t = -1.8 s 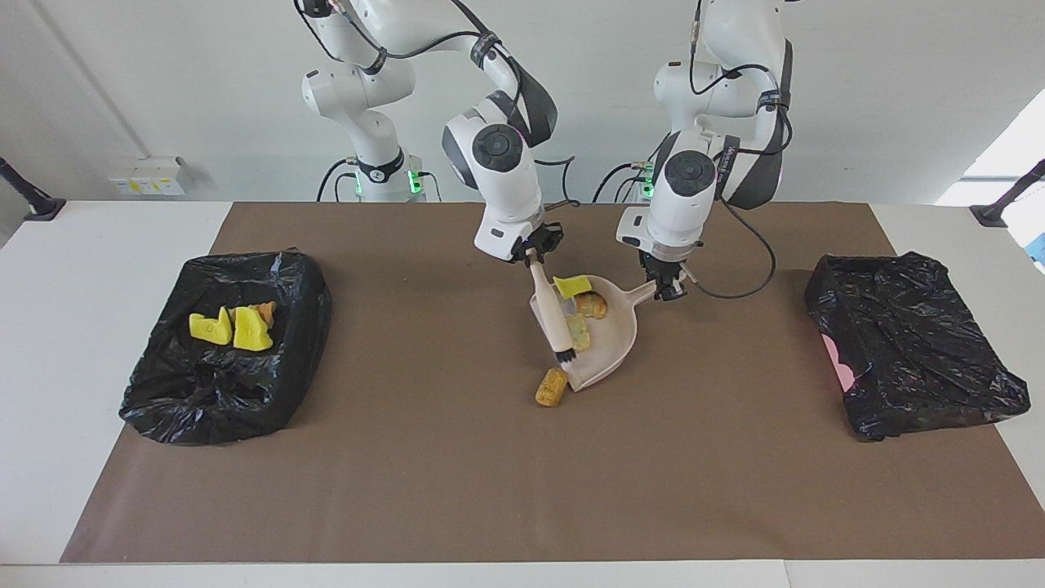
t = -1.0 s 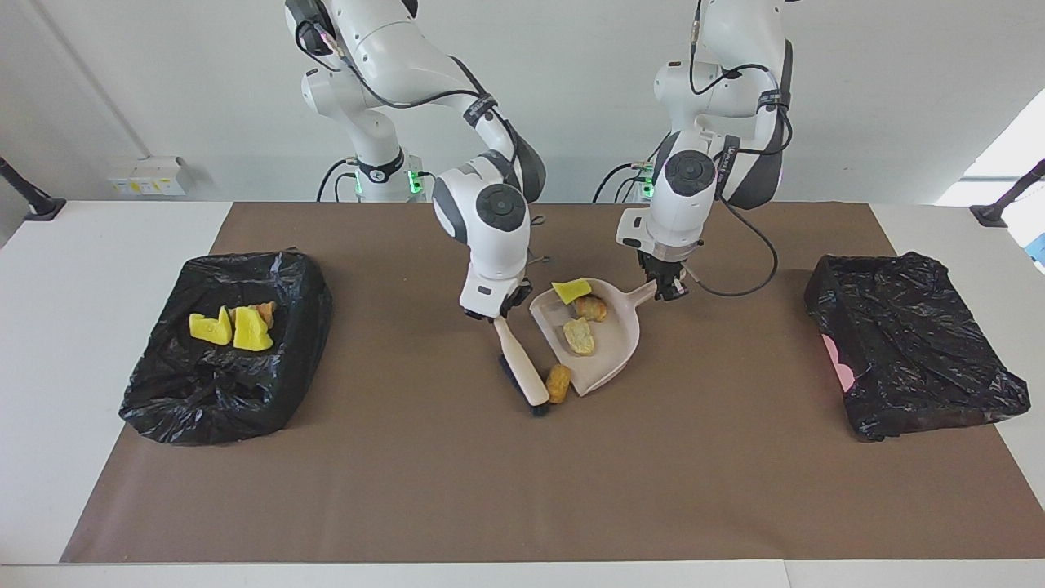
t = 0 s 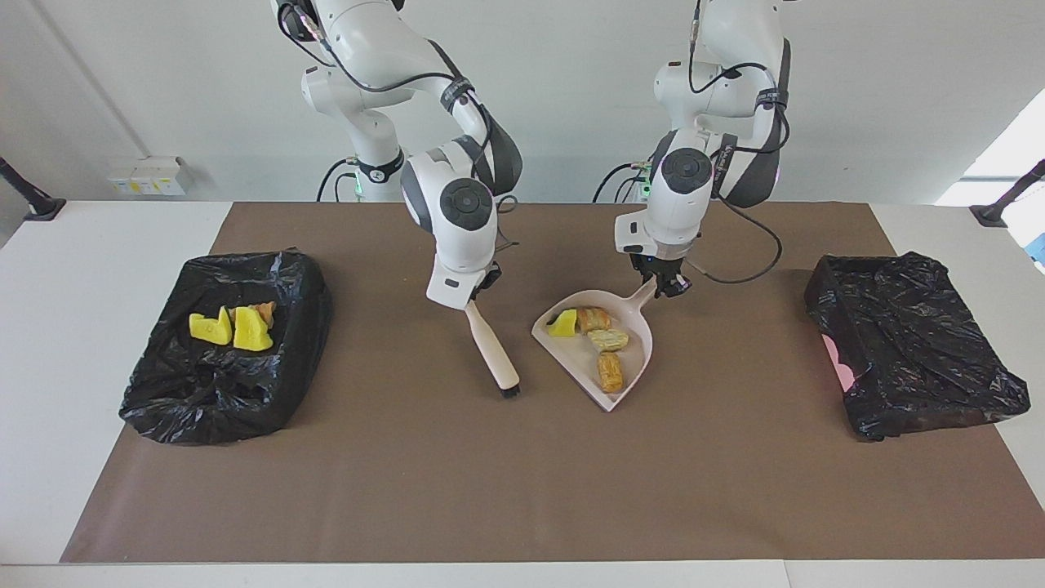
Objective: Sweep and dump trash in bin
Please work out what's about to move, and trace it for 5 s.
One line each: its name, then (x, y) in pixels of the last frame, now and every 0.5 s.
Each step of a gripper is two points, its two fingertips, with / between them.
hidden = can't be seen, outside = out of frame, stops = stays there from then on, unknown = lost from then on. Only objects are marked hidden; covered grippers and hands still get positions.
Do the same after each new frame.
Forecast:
beige hand brush: (491, 348) (490, 308) (522, 267) (556, 255) (570, 253) stops
pale pink dustpan: (598, 343) (616, 352) (684, 348) (820, 336) (952, 317) (973, 298) (987, 285) (999, 283) (1002, 278) (986, 264) (884, 301)
yellow sponge piece: (562, 323) (574, 341) (632, 348) (760, 350) (894, 332) (919, 307) (923, 296) (875, 292) (875, 281) (875, 279) hidden
small croissant: (593, 320) (600, 332) (655, 333) (768, 326) (895, 307) (929, 289) (940, 274) (928, 284) (905, 299) (904, 301) hidden
pale bread piece: (607, 338) (622, 347) (685, 343) (808, 334) (936, 312) (973, 295) (985, 282) (962, 300) (935, 317) (929, 323) hidden
golden brown nugget: (609, 372) (631, 380) (705, 374) (845, 364) (984, 340) (1010, 328) (1007, 316) (939, 346) (942, 354) (942, 354) hidden
robot's left gripper: (647, 287)/(658, 296) (648, 287)/(661, 294) (692, 273)/(709, 278) (790, 258)/(808, 258) (913, 235)/(931, 235) (978, 221)/(998, 223) (1017, 200)/(1039, 203) outside outside outside (927, 214)/(948, 220)
robot's right gripper: (461, 303)/(472, 298) (463, 255)/(475, 253) (508, 220)/(519, 220) (552, 213)/(563, 213) (552, 216)/(572, 215) (531, 204)/(571, 206) (489, 195)/(535, 193) (427, 199)/(478, 191) (337, 213)/(393, 205) (270, 216)/(330, 211) (221, 214)/(279, 213)

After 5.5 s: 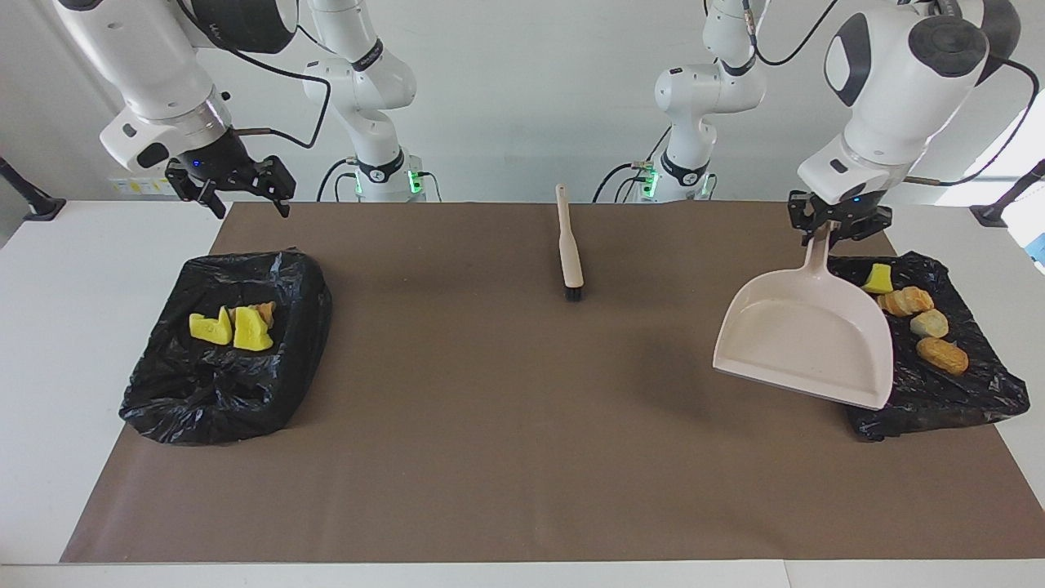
pale pink dustpan: (805, 332) (712, 364) (587, 388) (570, 391) (561, 397) stops
robot's left gripper: (811, 242)/(831, 246) (689, 280)/(707, 282) (574, 311)/(590, 312) (559, 315)/(574, 316) (553, 323)/(568, 324) (551, 326)/(566, 328) (537, 328)/(575, 331) (582, 321)/(627, 319) (674, 309)/(719, 304) (773, 278)/(823, 274) (804, 213)/(860, 209)

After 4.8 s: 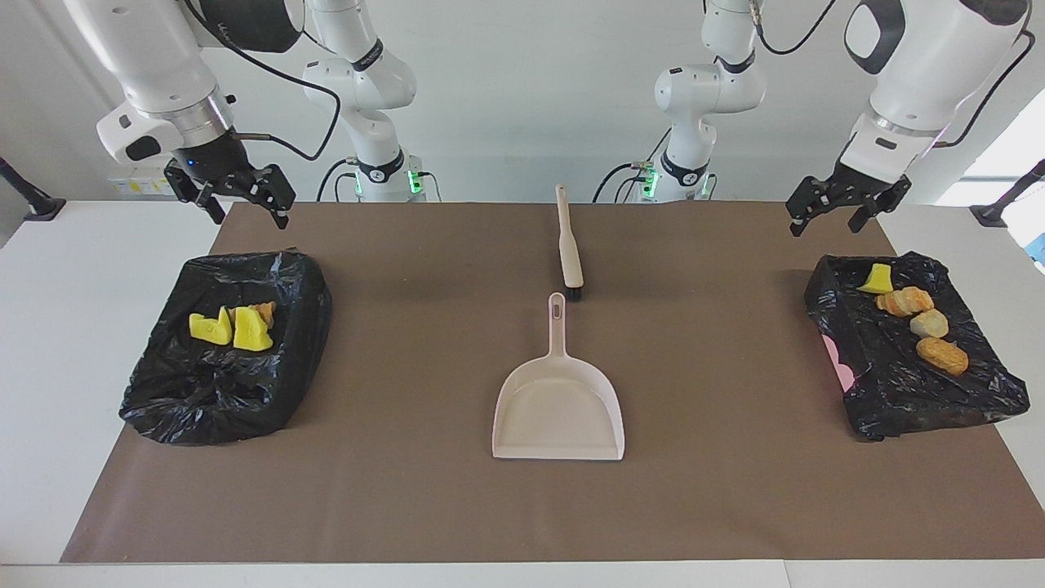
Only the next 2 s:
robot's left gripper: (798, 233)/(852, 229) (811, 191)/(870, 188) (805, 182)/(864, 179) (798, 176)/(855, 173) (791, 174)/(847, 173)

